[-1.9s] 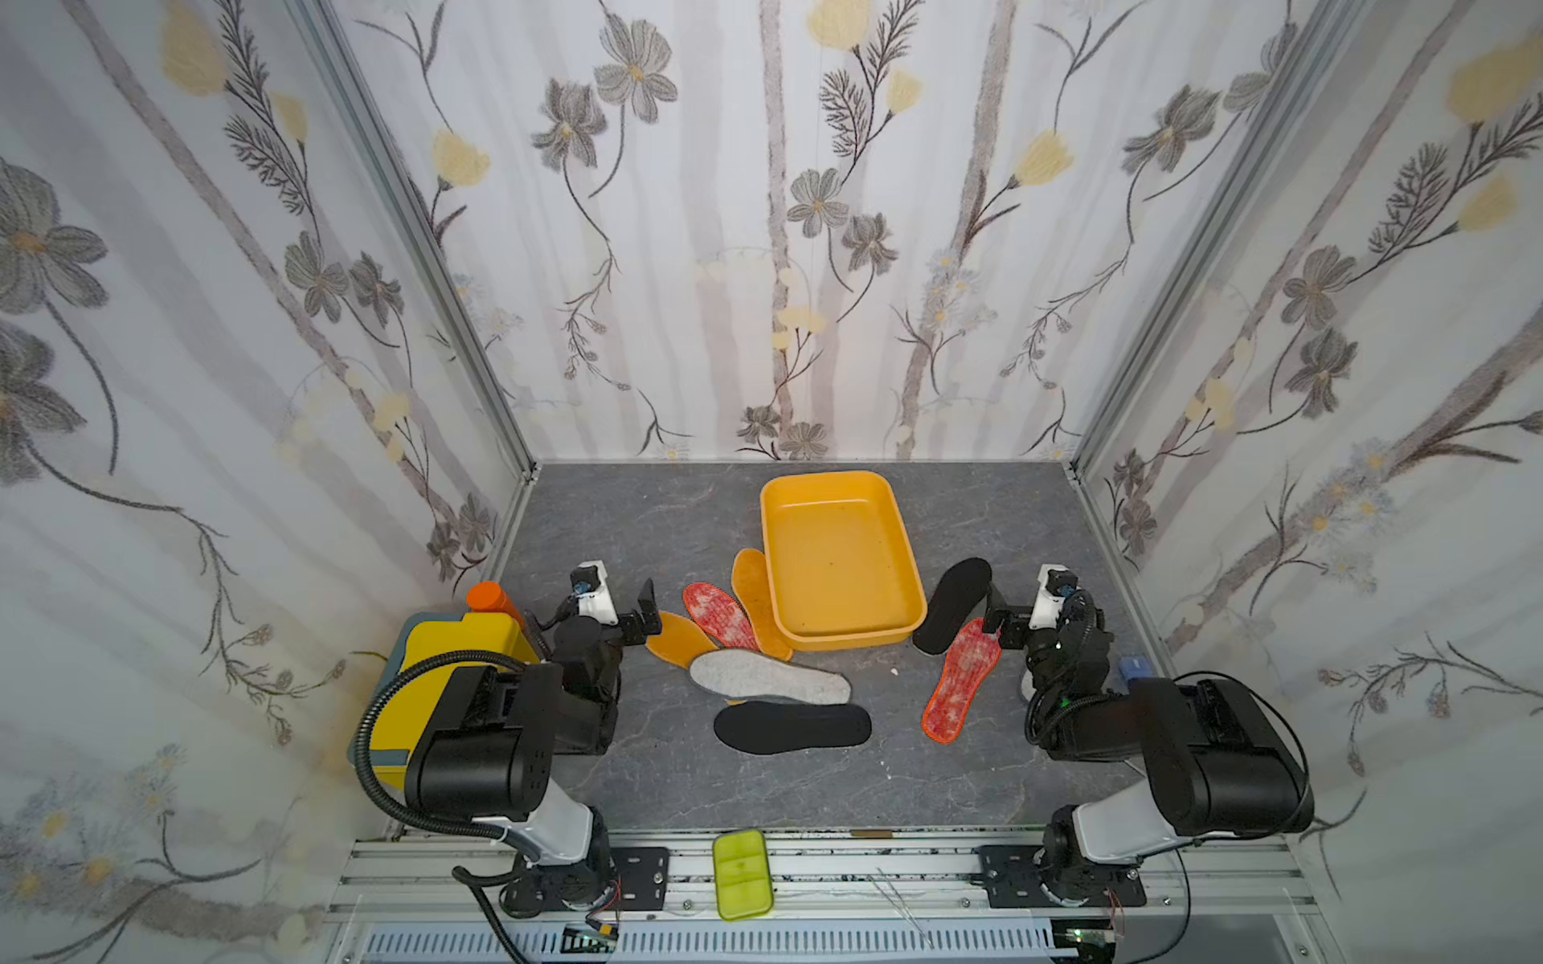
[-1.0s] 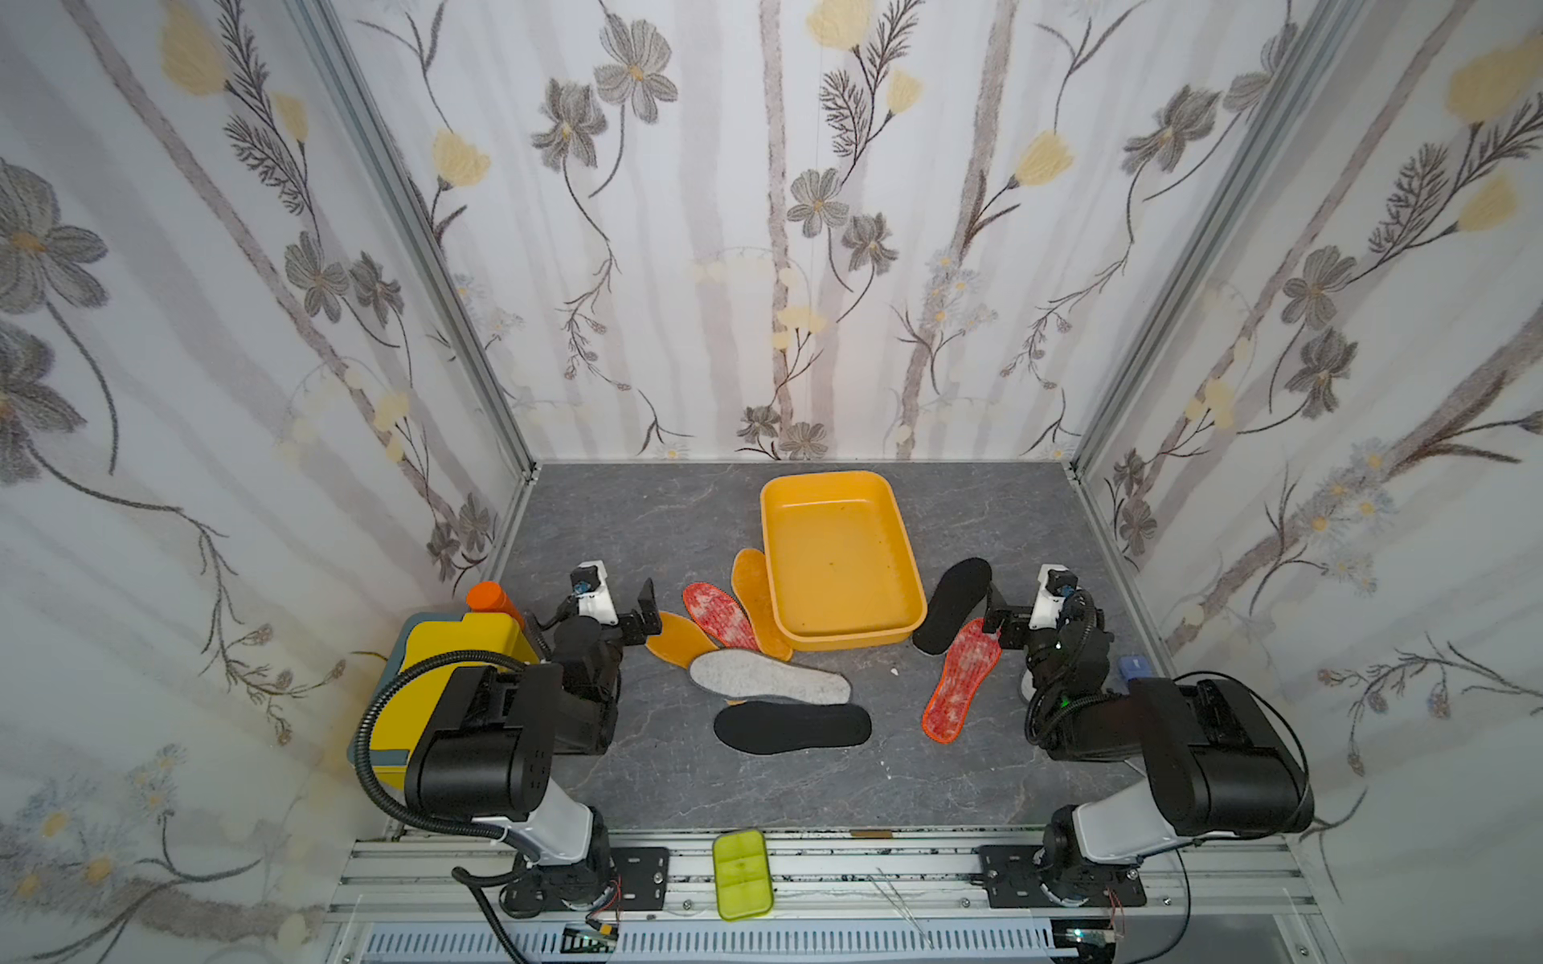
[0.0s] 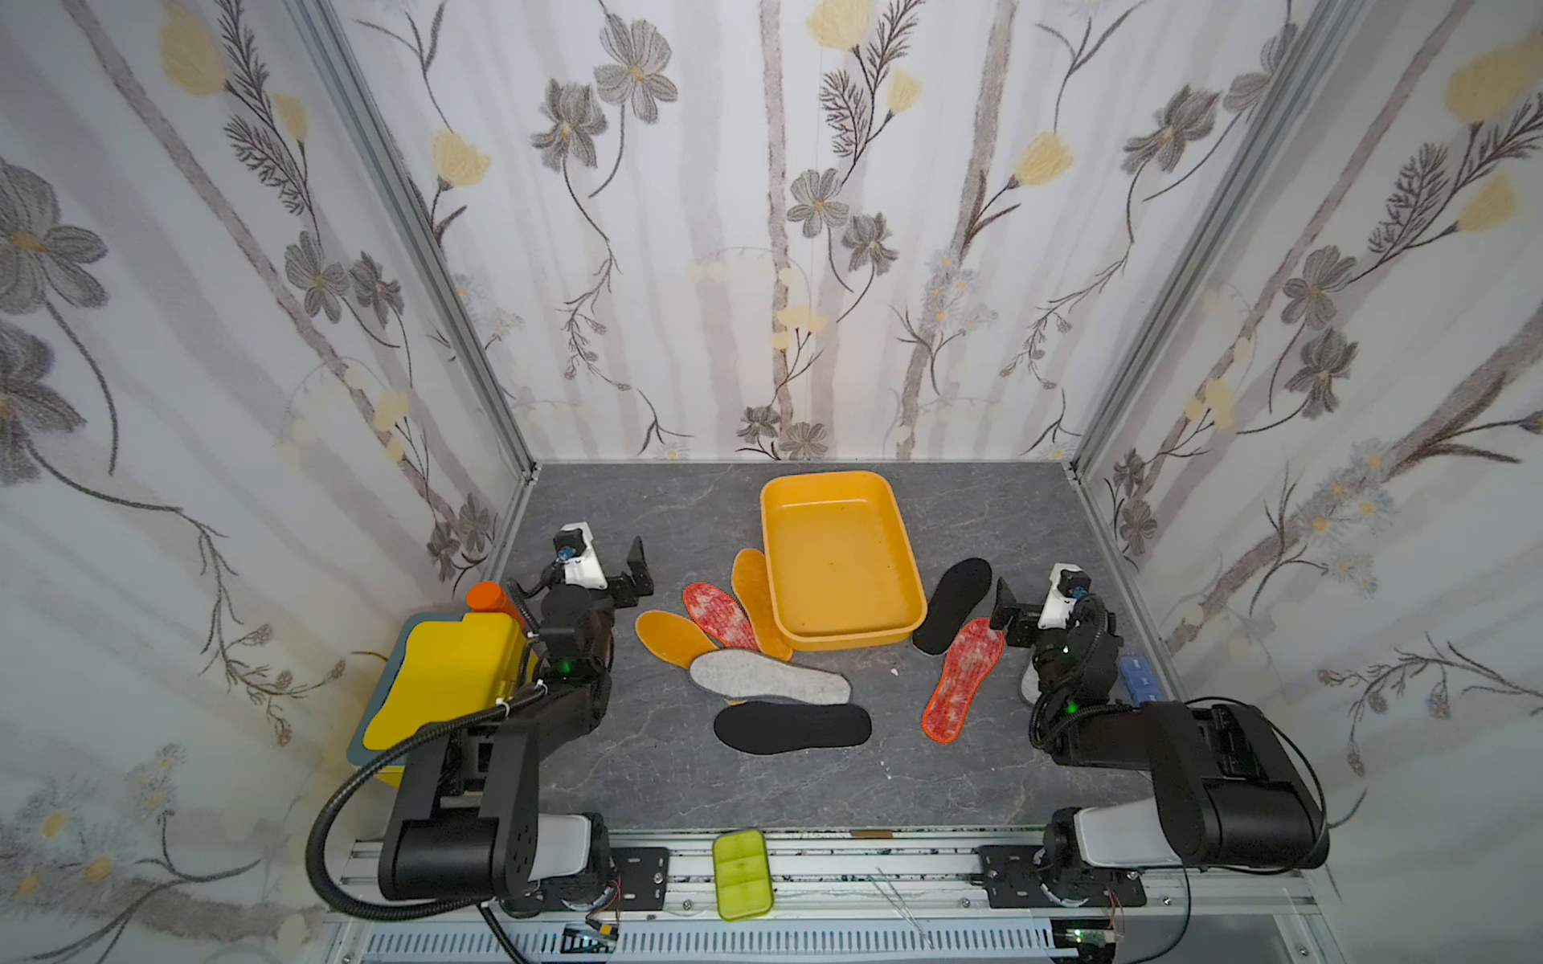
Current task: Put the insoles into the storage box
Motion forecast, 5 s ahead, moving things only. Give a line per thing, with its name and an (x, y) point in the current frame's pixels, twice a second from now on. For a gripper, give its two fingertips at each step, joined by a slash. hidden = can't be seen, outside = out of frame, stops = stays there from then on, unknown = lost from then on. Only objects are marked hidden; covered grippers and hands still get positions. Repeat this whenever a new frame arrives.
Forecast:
robot's left gripper: (574, 548)/(636, 540) (604, 581)/(654, 551) (668, 662)/(709, 623) (675, 678)/(714, 636) (660, 667)/(695, 624) stops
robot's right gripper: (1000, 580)/(1060, 585) (995, 515)/(1052, 518) (908, 591)/(950, 585) (828, 690)/(864, 663) (806, 736)/(833, 687) (799, 737)/(809, 698) stops

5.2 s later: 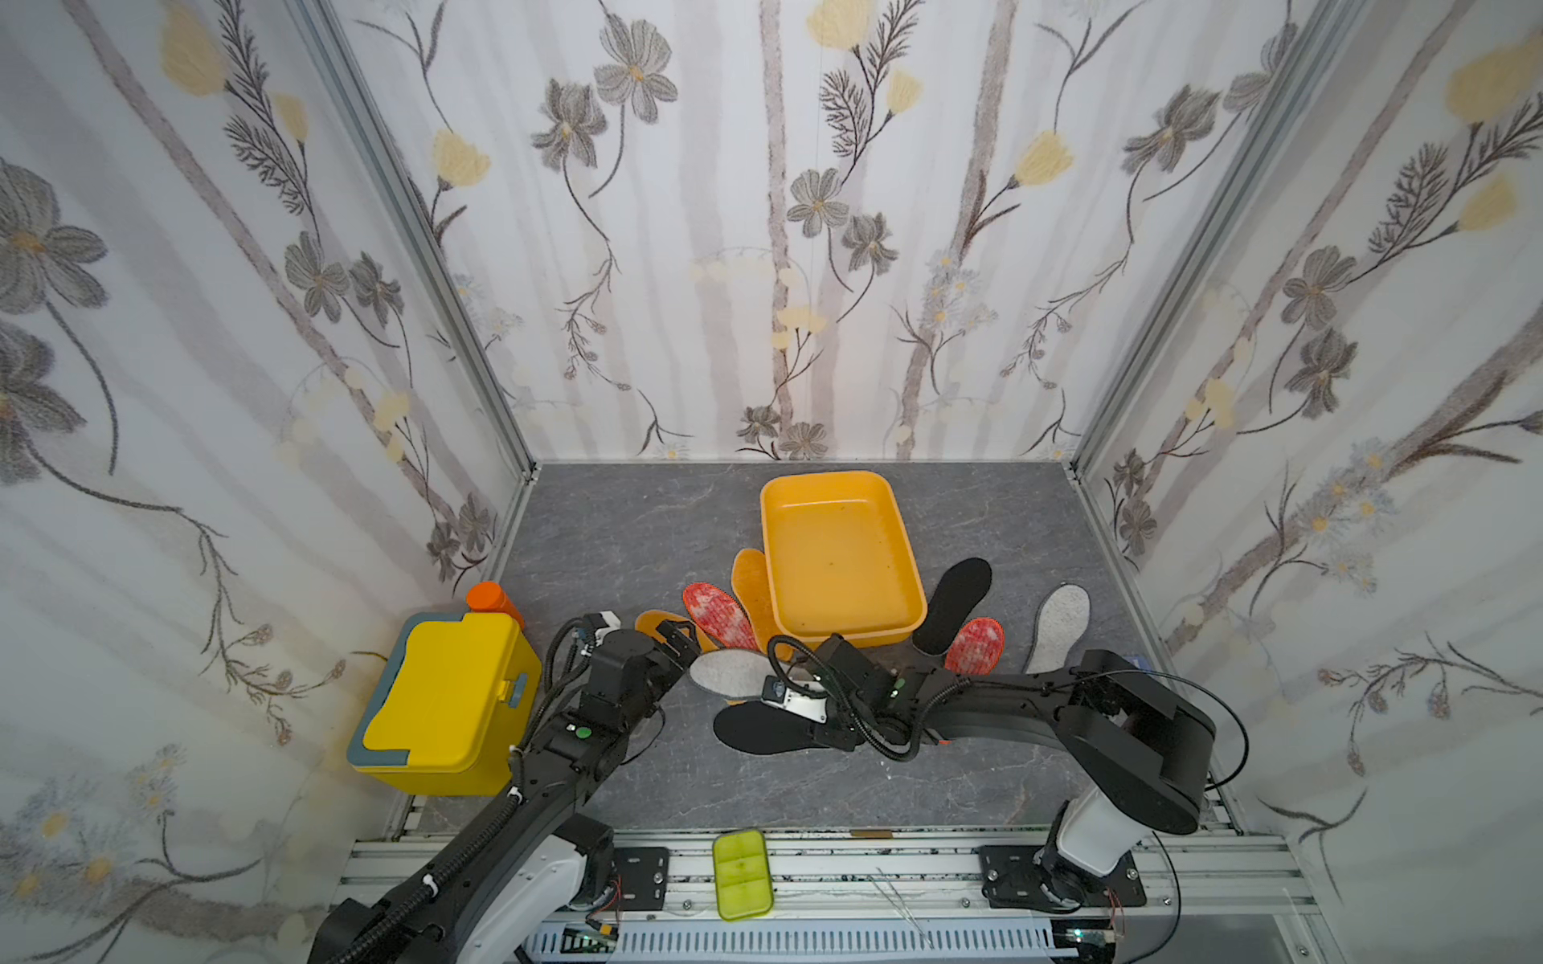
black insole: (791, 725) (791, 728) (791, 735) (792, 738) (793, 742) (793, 741) (793, 740) (794, 735) (796, 733) (788, 704) (801, 588)
robot's right gripper: (805, 728)/(809, 704) (802, 736)/(806, 713) (804, 749)/(808, 724) (812, 754)/(819, 716) (808, 777)/(812, 742) (809, 775)/(812, 747) (799, 765)/(802, 747) (794, 759)/(794, 757) (798, 753)/(798, 752) (796, 731)/(796, 730) (813, 613)/(814, 611)

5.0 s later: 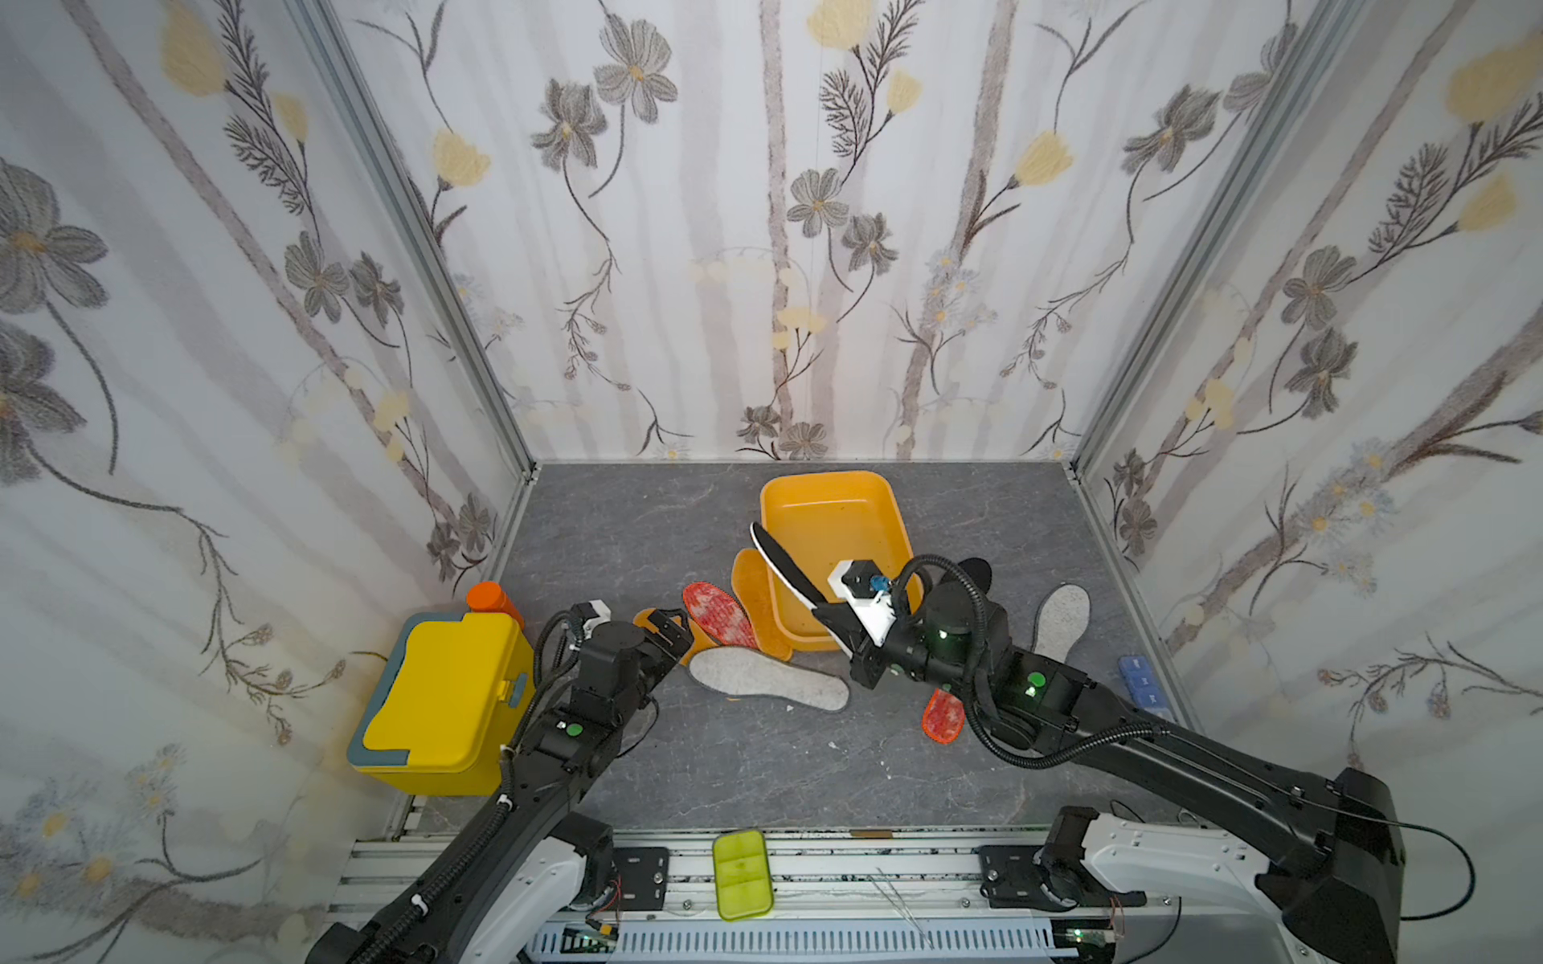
black insole: (801, 588) (822, 523) (815, 533) (813, 540) (812, 546) stops
robot's right gripper: (813, 613)/(814, 612) (817, 518)/(819, 518) (816, 525)/(817, 525) (815, 531)/(816, 531) (804, 531)/(804, 531) (803, 542)/(803, 542) stops

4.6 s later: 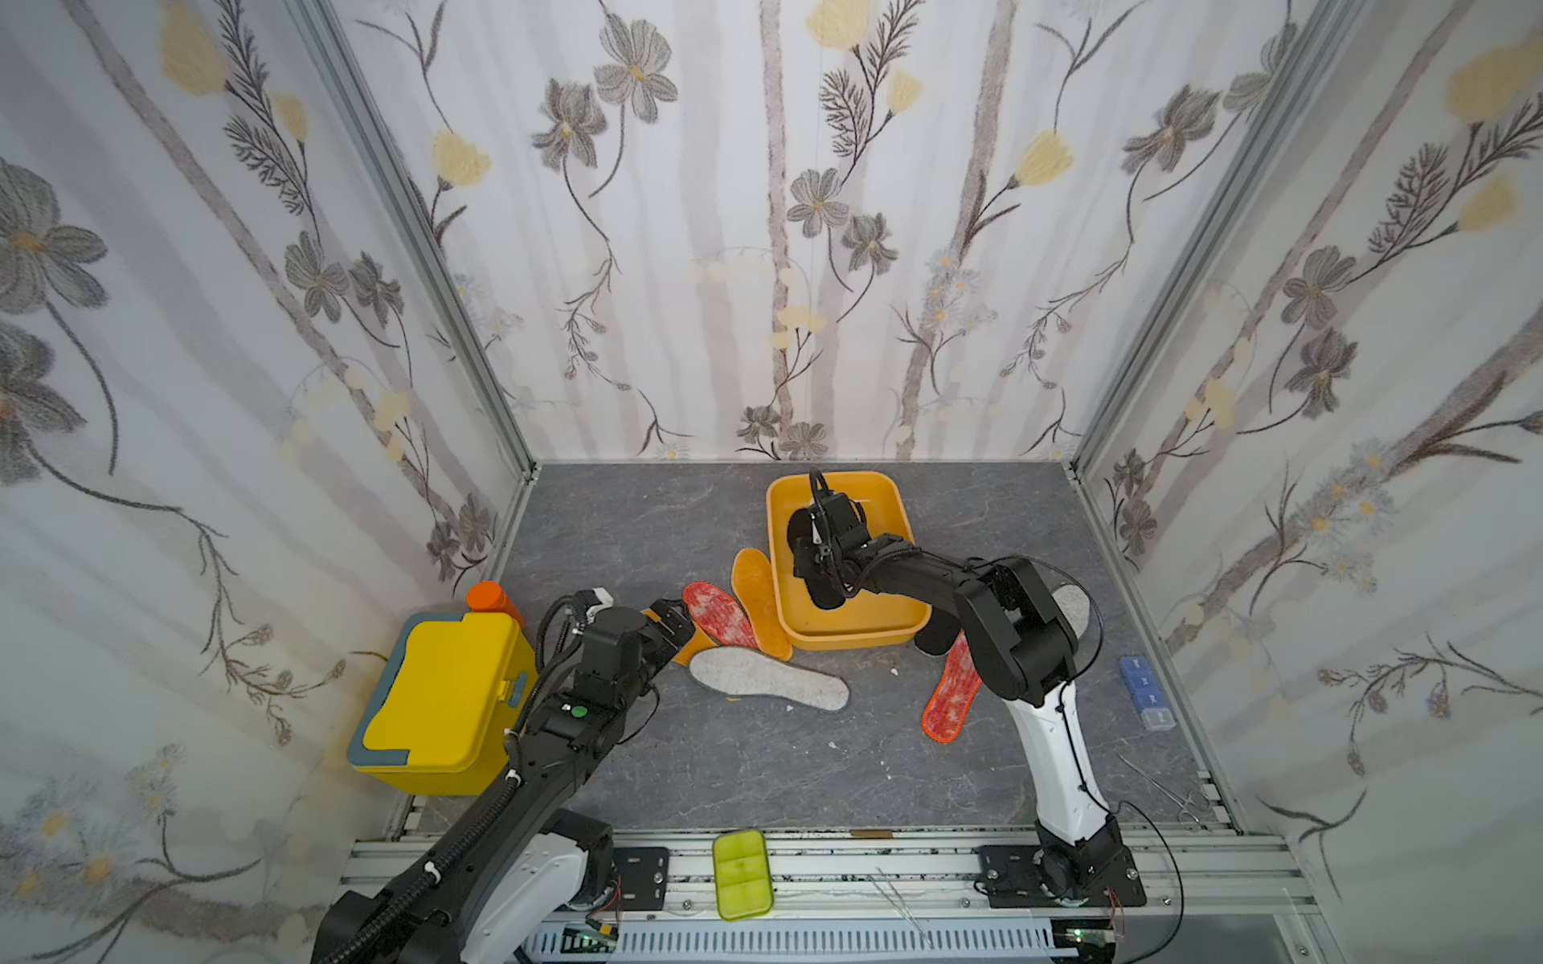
black insole: (952, 605) (952, 605) (952, 605) (952, 605) (952, 605) (952, 605) (944, 599) (941, 598) (940, 596) (945, 584) (958, 542)
robot's left gripper: (645, 646)/(684, 605) (646, 647)/(684, 606) (663, 628)/(702, 590) stops
robot's right gripper: (802, 556)/(803, 557) (806, 532)/(812, 532) (900, 509)/(925, 519) (956, 566)/(984, 587) (950, 591)/(975, 613) (949, 596)/(971, 614) (949, 595)/(962, 606) (951, 597)/(959, 603) (955, 603)/(956, 604) (961, 588)/(962, 589) (979, 542)/(980, 543)

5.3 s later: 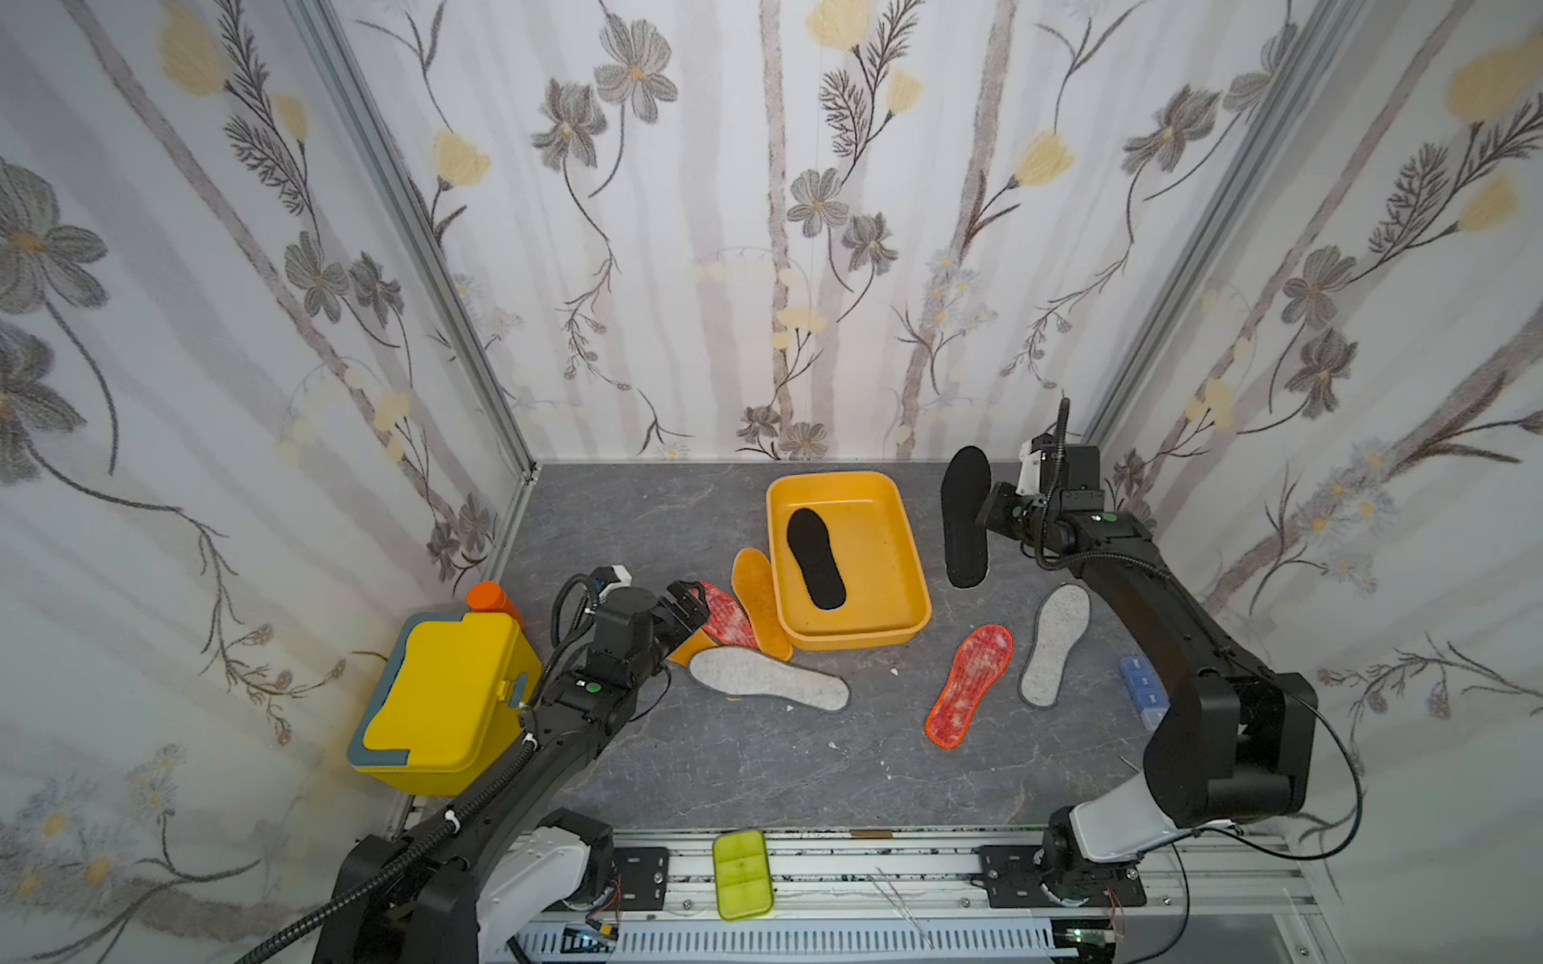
black insole: (967, 513) (892, 530) (870, 540) (870, 542) (866, 549) stops
robot's right gripper: (984, 506)/(985, 506) (908, 516)/(908, 517) (885, 527)/(885, 527) (885, 530)/(885, 530) (883, 536)/(883, 537) (882, 542)/(883, 542) (878, 542)/(886, 545) (874, 541)/(888, 546) (868, 541)/(883, 547) (866, 530)/(887, 537) (894, 504)/(922, 510)

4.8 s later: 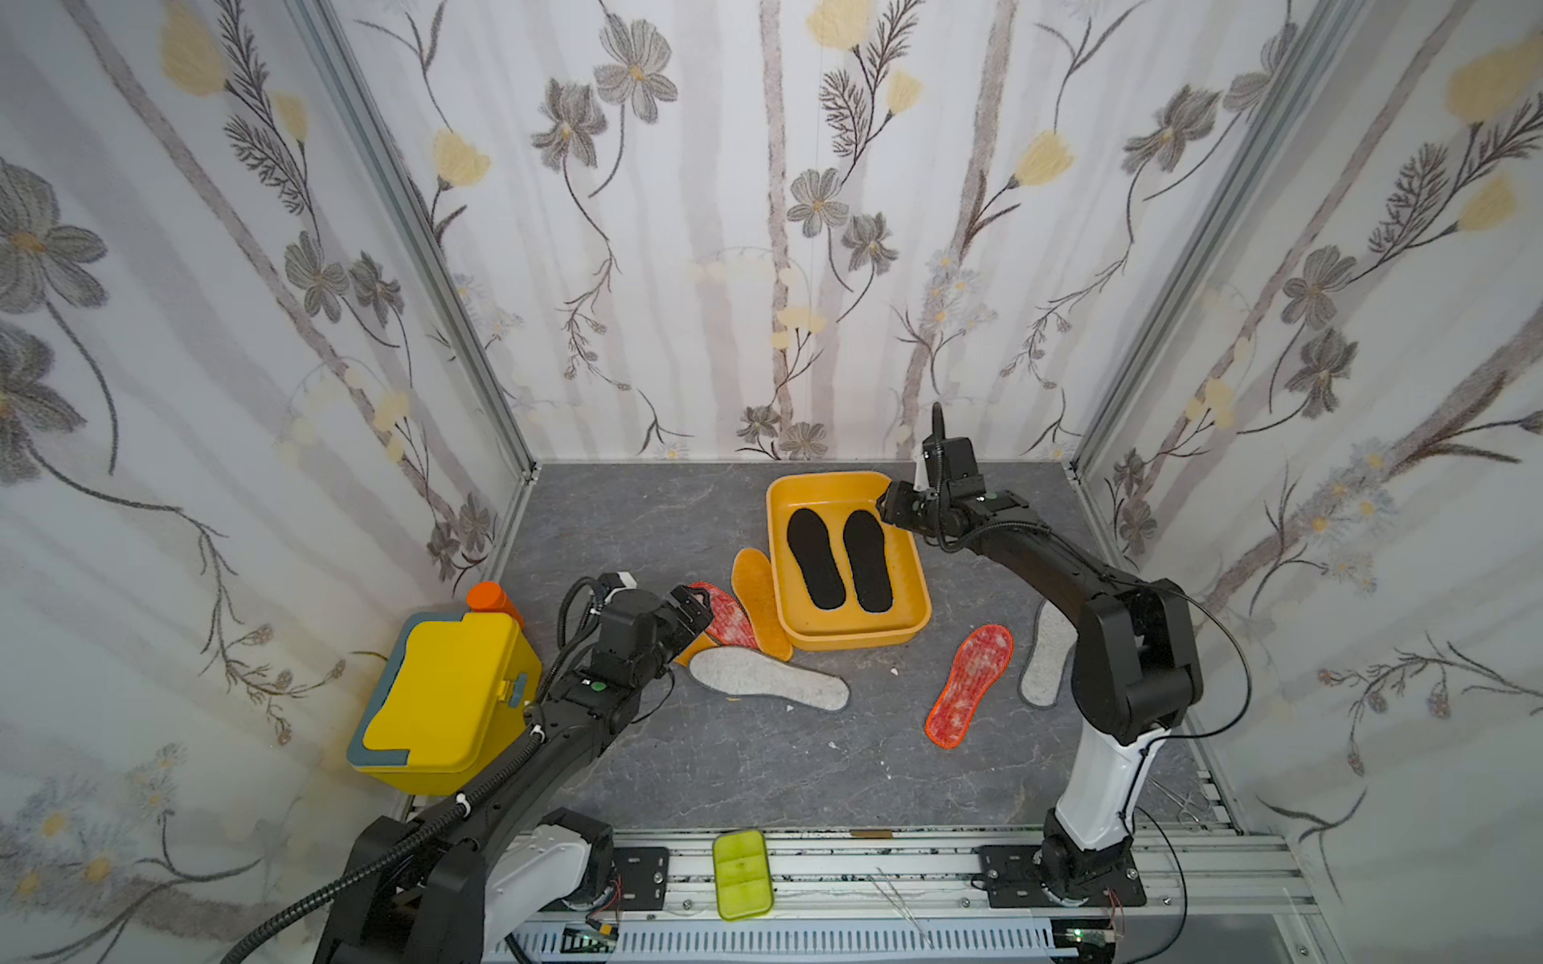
robot's left gripper: (668, 632)/(706, 594) (675, 650)/(713, 611) (679, 662)/(714, 622) (687, 666)/(718, 624) (684, 665)/(715, 623) (681, 665)/(712, 623) stops
robot's right gripper: (879, 503)/(903, 511) (886, 534)/(915, 532) (819, 611)/(842, 593) (781, 693)/(799, 665) (782, 711)/(798, 682) (778, 712)/(793, 684) (777, 700)/(785, 685) (784, 699)/(792, 684) (765, 706)/(776, 683) (764, 697)/(772, 681) (767, 690)/(768, 689)

